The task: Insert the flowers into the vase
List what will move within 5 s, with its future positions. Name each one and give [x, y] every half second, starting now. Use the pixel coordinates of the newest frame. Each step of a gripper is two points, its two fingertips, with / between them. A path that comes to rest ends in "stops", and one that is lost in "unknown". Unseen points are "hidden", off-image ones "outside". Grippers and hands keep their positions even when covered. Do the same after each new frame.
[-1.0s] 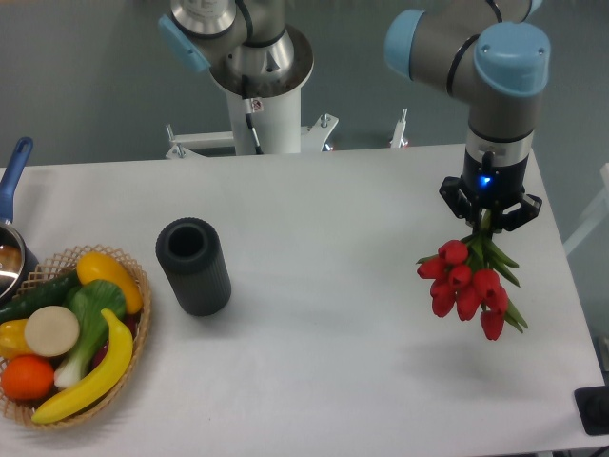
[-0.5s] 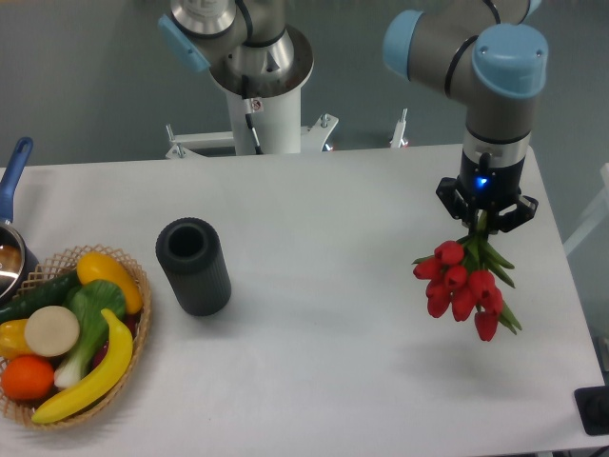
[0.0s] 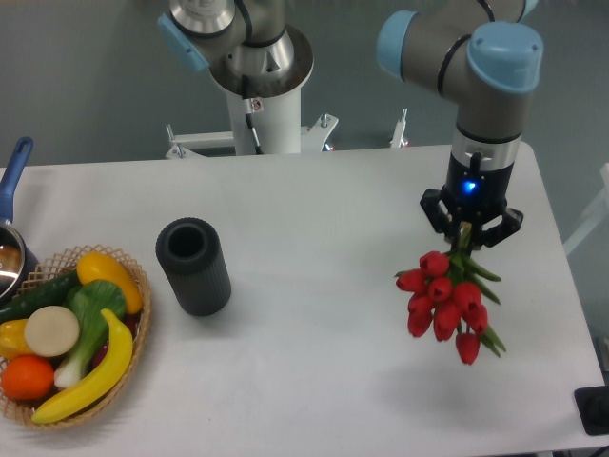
red tulip bouquet: [449, 296] [394, 330] [264, 290] [157, 198] [129, 199] [120, 208] [129, 222] [140, 227] [152, 227] [165, 227] [171, 230]
gripper: [460, 254]/[460, 254] [399, 294]/[399, 294] [279, 282]/[279, 282] [184, 215]/[184, 215] [144, 209]/[144, 209] [146, 220]/[145, 218] [154, 230]/[151, 226] [174, 243]/[165, 229] [192, 245]/[177, 225] [200, 239]/[172, 203] [258, 237]/[217, 199]

